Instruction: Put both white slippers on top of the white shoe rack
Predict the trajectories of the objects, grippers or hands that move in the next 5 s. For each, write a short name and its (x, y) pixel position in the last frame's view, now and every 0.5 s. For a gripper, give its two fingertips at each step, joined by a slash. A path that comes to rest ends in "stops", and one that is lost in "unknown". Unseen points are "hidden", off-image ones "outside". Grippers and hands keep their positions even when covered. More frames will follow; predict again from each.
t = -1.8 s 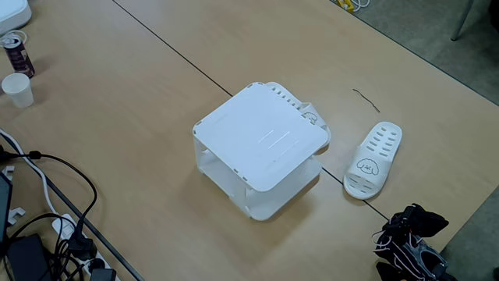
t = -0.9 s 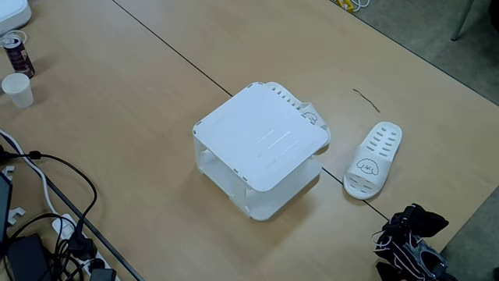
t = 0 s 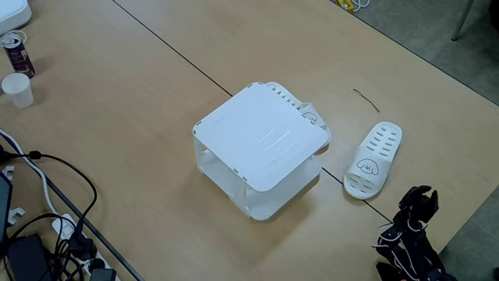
gripper: (432, 186)/(432, 186) (436, 174)/(435, 173) (421, 123)/(420, 123) (373, 119)/(370, 125) (357, 145)/(355, 152) (341, 143)/(339, 149) (334, 140)/(331, 149) (336, 127)/(333, 136) (333, 121)/(328, 129) (319, 126)/(315, 134) (316, 123)/(312, 132)

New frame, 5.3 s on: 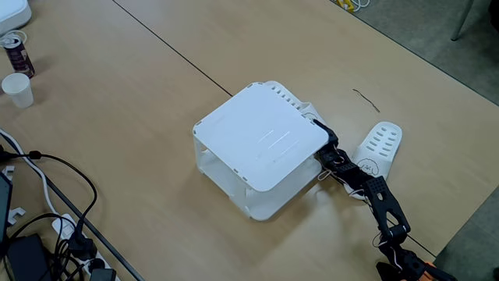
white slipper with dog drawing: (297, 115) (295, 116) (301, 111) (325, 90) (314, 82) (304, 75) (289, 78) (257, 126) (250, 139) (250, 136) (254, 131)
white slipper with dog drawing: (373, 161) (373, 161) (375, 160) (384, 158) (387, 157) (389, 156) stops
gripper: (314, 122)/(310, 131) (314, 123)/(314, 125) (319, 119)/(319, 120) (363, 101)/(362, 102) (386, 84)/(386, 85) (368, 63)/(368, 63) (323, 86)/(323, 87) (288, 120)/(288, 121) (284, 128)/(284, 129) (280, 124)/(280, 125) (285, 120)/(285, 120)

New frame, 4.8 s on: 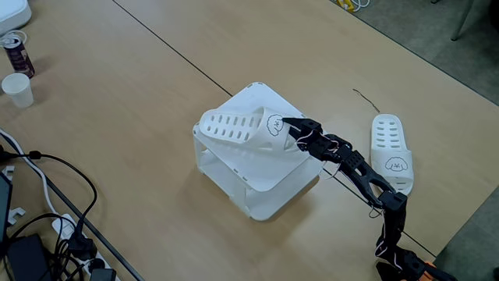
white slipper with dog drawing: (254, 130) (253, 133) (253, 134) (253, 135) (254, 132) (245, 142) (241, 147) (239, 151) stops
gripper: (285, 120)/(284, 121) (283, 122)/(283, 123) (282, 121)/(282, 127) (282, 120)/(282, 126) (283, 116)/(282, 122) (271, 128)/(271, 134) (265, 138)/(265, 143) (260, 149)/(261, 155) (261, 152)/(262, 158) (267, 155)/(269, 163) (287, 142)/(287, 151)

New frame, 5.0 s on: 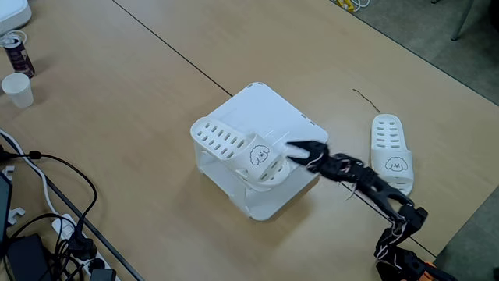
white slipper with dog drawing: (391, 155) (391, 155) (391, 155) (391, 155) (391, 155) (392, 152) (392, 148) (393, 144) (358, 123) (315, 97) (299, 100)
gripper: (287, 142)/(287, 151) (383, 122)/(380, 131) (393, 149)/(389, 156) (401, 163)/(397, 171) (400, 168)/(396, 176) (398, 169)/(394, 177) (399, 160)/(395, 167) (401, 152)/(401, 153) (389, 100)/(388, 101) (334, 96)/(333, 97) (310, 111)/(310, 111)

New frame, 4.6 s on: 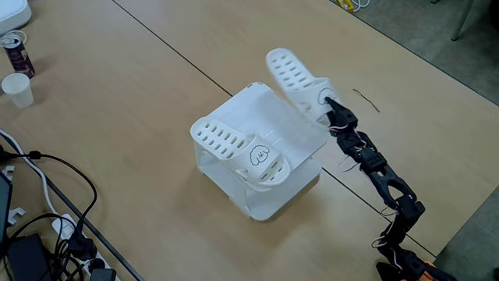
white slipper with dog drawing: (306, 91) (297, 102) (287, 113) (278, 123) (278, 123) (279, 123) (279, 123) (279, 123) (277, 122) stops
gripper: (326, 99)/(326, 100) (308, 114)/(308, 115) (302, 119)/(302, 120) (302, 119)/(300, 125) (305, 121)/(302, 130) (315, 128)/(312, 137) (337, 132)/(332, 140) (331, 137)/(327, 145) (325, 131)/(321, 140) (318, 145)/(314, 154) (305, 158)/(301, 168)

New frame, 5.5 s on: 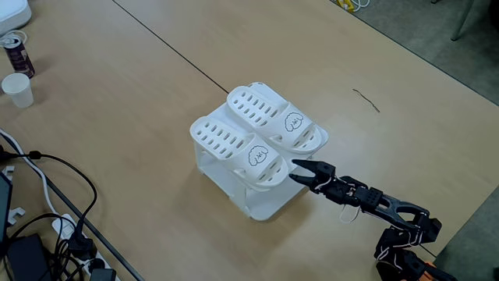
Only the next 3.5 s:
gripper: (292, 160)/(290, 169) (290, 160)/(288, 169) (284, 182)/(282, 192) (288, 193)/(287, 201) (330, 173)/(330, 174) (373, 163)/(372, 163) (437, 206)/(436, 206) (446, 216)/(445, 215)

